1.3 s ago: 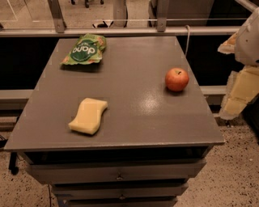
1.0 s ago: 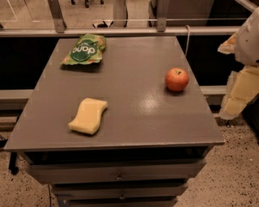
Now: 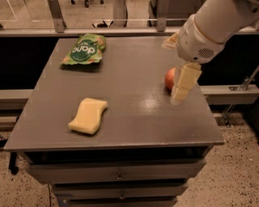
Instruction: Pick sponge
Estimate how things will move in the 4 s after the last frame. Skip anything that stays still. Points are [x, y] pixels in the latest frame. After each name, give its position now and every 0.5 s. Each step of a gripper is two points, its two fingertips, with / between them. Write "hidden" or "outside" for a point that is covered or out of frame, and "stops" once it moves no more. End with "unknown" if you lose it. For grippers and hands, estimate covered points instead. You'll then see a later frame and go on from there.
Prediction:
robot gripper: [163, 45]/[174, 102] [137, 53]/[150, 104] [116, 62]/[129, 108] [94, 71]/[113, 116] [76, 78]/[104, 124] [72, 82]/[105, 126] [73, 90]/[101, 124] [77, 99]/[96, 120] [81, 103]/[94, 119]

